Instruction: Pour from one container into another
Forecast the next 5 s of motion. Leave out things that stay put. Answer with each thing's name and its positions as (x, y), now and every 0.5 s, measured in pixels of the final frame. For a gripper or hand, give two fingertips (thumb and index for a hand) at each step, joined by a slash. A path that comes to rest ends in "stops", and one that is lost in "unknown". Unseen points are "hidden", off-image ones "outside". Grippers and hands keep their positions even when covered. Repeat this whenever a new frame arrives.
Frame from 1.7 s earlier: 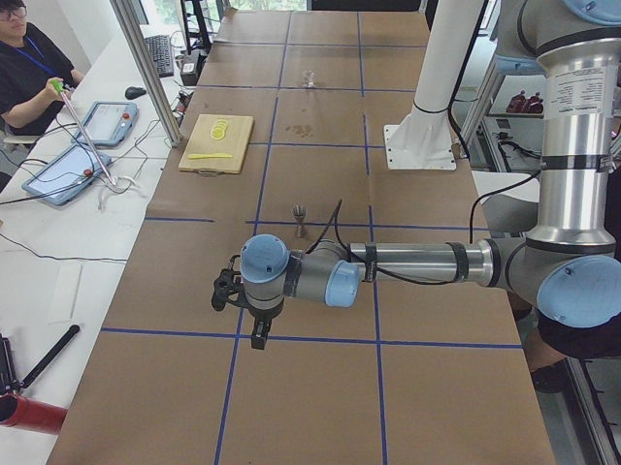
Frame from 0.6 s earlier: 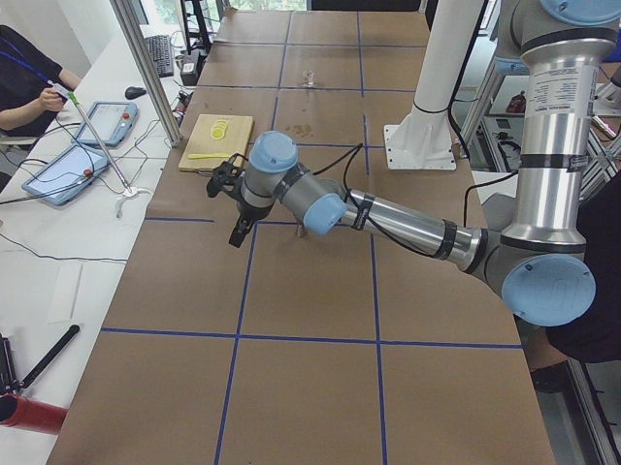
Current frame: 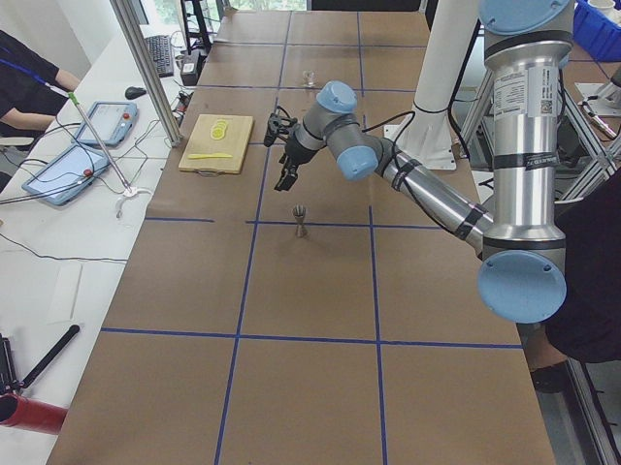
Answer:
steel jigger: (300, 220) (300, 220) (300, 220) (300, 220) (300, 220) (300, 220) (300, 220) (300, 220) (299, 216) (299, 209) (298, 202)
robot's left gripper: (277, 190)/(282, 166) (312, 199)/(311, 176) (326, 215)/(323, 194) (319, 228)/(316, 208) (313, 231)/(311, 213) (308, 231)/(306, 214) (302, 229)/(300, 213) (296, 228)/(294, 213) (295, 229)/(292, 217) (293, 230)/(292, 221) (293, 213)/(292, 208)
robot's right gripper: (310, 3)/outside (309, 2)/outside (309, 6)/(312, 1) (316, 15)/(321, 9) (321, 22)/(326, 16) (323, 25)/(328, 19) stops

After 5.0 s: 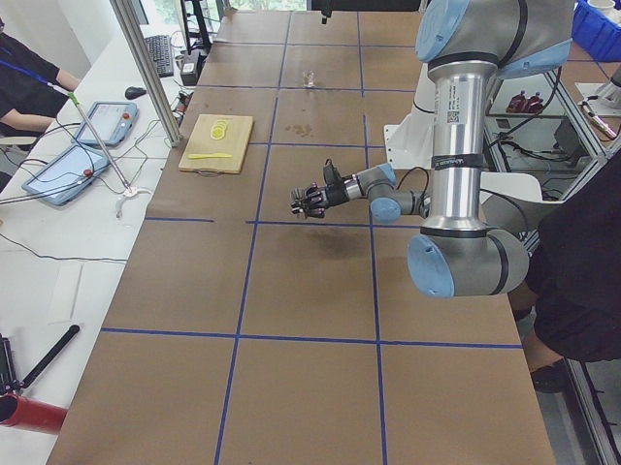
steel jigger: (298, 202) (298, 185) (298, 168) (298, 160) stops
robot's left gripper: (293, 213)/(292, 208) (292, 188)/(291, 183) (291, 169)/(292, 164) (291, 165)/(292, 160) (291, 167)/(291, 162) stops
robot's right gripper: (325, 26)/(329, 20) (329, 37)/(331, 30) (326, 53)/(327, 46) (327, 63)/(327, 55) (322, 73)/(322, 63) (318, 79)/(317, 67) (317, 84)/(315, 72) (314, 84)/(312, 71) (308, 84)/(307, 72) stops

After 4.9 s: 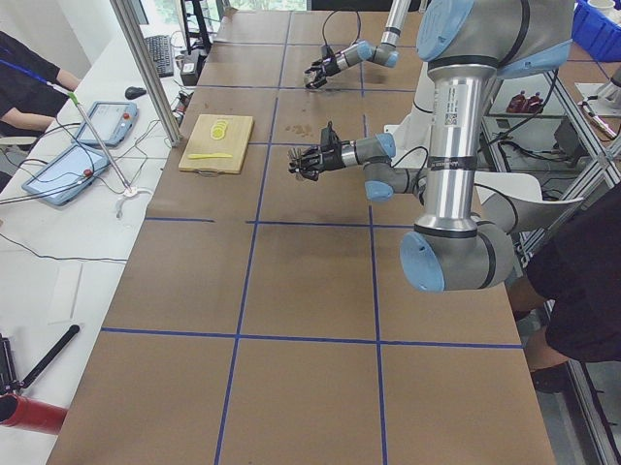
steel jigger: (296, 164) (296, 164) (296, 164) (296, 164) (296, 164) (297, 158) (299, 149) (301, 140) (304, 129) (307, 119) (310, 109)
small clear glass: (309, 79) (309, 79) (309, 79) (309, 79) (309, 79) (306, 76) (301, 69) (296, 62) stops
hand of seated person on the left: (52, 117)/(55, 122) (51, 119)/(54, 124) (49, 120)/(52, 126) (43, 122)/(48, 129) (32, 125)/(40, 133) (27, 127)/(37, 135) stops
hand of seated person on the right: (74, 84)/(73, 91) (74, 84)/(73, 91) (74, 84)/(73, 91) (74, 84)/(73, 90) (76, 82)/(74, 89) (69, 90)/(68, 97) (54, 104)/(56, 113) (40, 119)/(43, 128) (37, 122)/(41, 132) stops
robot's left gripper: (290, 171)/(291, 166) (290, 171)/(291, 166) (290, 171)/(290, 166) (290, 171)/(290, 166) (290, 171)/(291, 167) (290, 171)/(291, 166) (291, 166)/(291, 162) (296, 144)/(298, 140) (304, 121)/(307, 118) (306, 114)/(310, 111) (306, 110)/(310, 108)
robot's right gripper: (307, 88)/(306, 76) (307, 88)/(306, 76) (307, 88)/(306, 77) (307, 88)/(306, 78) (306, 87)/(305, 81) (306, 86)/(305, 80) (299, 78)/(298, 73) (293, 70)/(291, 64) (292, 66)/(288, 59) (295, 68)/(290, 60) (297, 74)/(292, 67)

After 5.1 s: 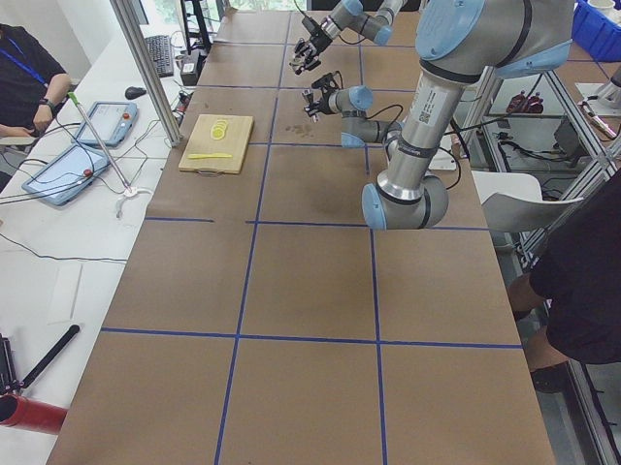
small clear glass: (297, 64) (299, 69) (300, 72) (301, 72) (303, 73) (305, 74) (305, 73) (302, 71) (301, 70) stops
hand of seated person on the left: (26, 131)/(38, 135) (27, 130)/(37, 136) (26, 130)/(35, 137) (20, 132)/(29, 138) (36, 125)/(39, 132) (47, 122)/(47, 129) (48, 118)/(52, 123) (56, 101)/(63, 105) (58, 98)/(66, 100) stops
hand of seated person on the right: (37, 122)/(40, 132) (39, 118)/(42, 127) (42, 115)/(44, 123) (49, 114)/(47, 122) (61, 101)/(58, 109) (62, 93)/(64, 101) (58, 92)/(64, 99) (59, 90)/(66, 97) stops
robot's right gripper: (297, 76)/(292, 69) (299, 82)/(294, 75) (300, 84)/(295, 75) (302, 84)/(295, 76) (304, 86)/(298, 77) (305, 87)/(298, 77) (303, 85)/(296, 75) (301, 83)/(294, 73) (299, 81)/(292, 70) stops

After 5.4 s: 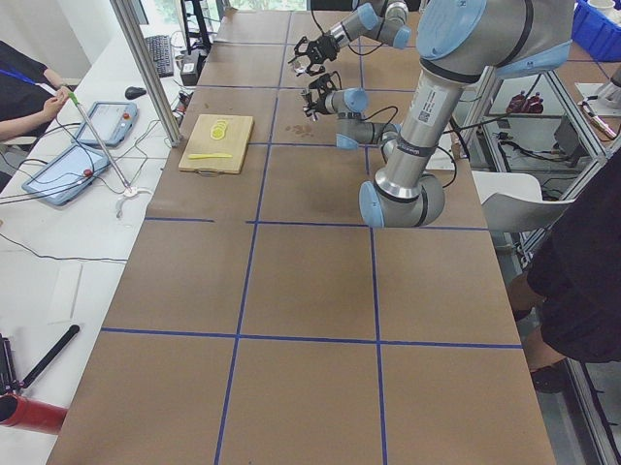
steel jigger: (310, 106) (309, 104) (306, 102) (302, 103) (292, 116) (282, 129) (274, 145) (274, 174) (279, 188) (284, 201) (289, 210)
small clear glass: (299, 66) (298, 65) (296, 61) (295, 56) (295, 48) (295, 41) (295, 33) (294, 30) (295, 31) (296, 32) (299, 36)
hand of person in dark clothes on the right: outside outside outside outside outside outside (539, 195)/(528, 199) (524, 187)/(512, 203) (521, 163)/(510, 170) (518, 140)/(508, 137) outside
robot's left gripper: (306, 109)/(310, 107) (305, 108)/(309, 106) (304, 106)/(307, 103) (298, 105)/(301, 102) (285, 111)/(289, 108) (276, 122)/(279, 119) (270, 152)/(273, 148) (271, 185)/(273, 180) (263, 208)/(264, 203) (270, 213)/(270, 207) (285, 214)/(285, 209)
robot's right gripper: (297, 77)/(289, 66) (296, 76)/(289, 65) (295, 74)/(289, 63) (293, 65)/(289, 55) (287, 51)/(285, 43) (286, 41)/(284, 34) (294, 45)/(293, 38) (292, 41)/(293, 35) (293, 41)/(295, 36) (294, 41)/(297, 37) (296, 45)/(299, 41)

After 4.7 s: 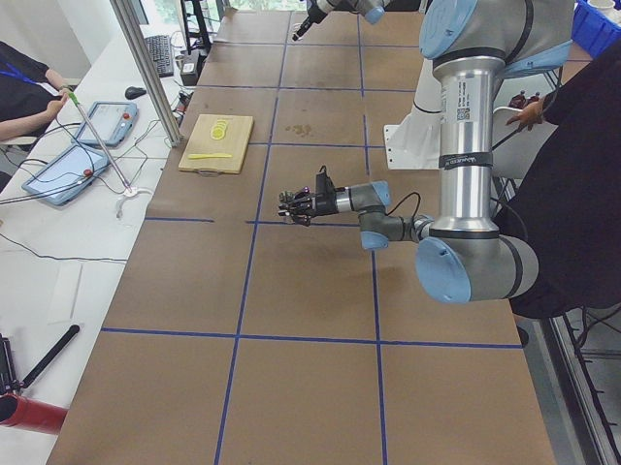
steel jigger: (286, 207) (291, 212) (295, 216) stops
small clear glass: (297, 33) (300, 39) (303, 44) (304, 45) (306, 47) (306, 48) (308, 51) (310, 55) (312, 60) (317, 67) (321, 74)
robot's left gripper: (279, 213)/(279, 208) (287, 215)/(287, 211) (289, 221)/(289, 216) (290, 221)/(290, 217) (290, 221)/(291, 214) (292, 224)/(293, 209) (299, 226)/(302, 206) (306, 233)/(310, 212) (319, 229)/(325, 208) (330, 217)/(336, 196) (340, 195)/(347, 176)
robot's right gripper: (295, 42)/(298, 38) (298, 49)/(301, 45) (300, 53)/(303, 49) (301, 55)/(304, 50) (302, 55)/(304, 51) (302, 56)/(304, 51) (304, 59)/(306, 54) (307, 63)/(309, 59) (309, 67)/(311, 62) (314, 75)/(315, 70) (318, 81)/(319, 75)

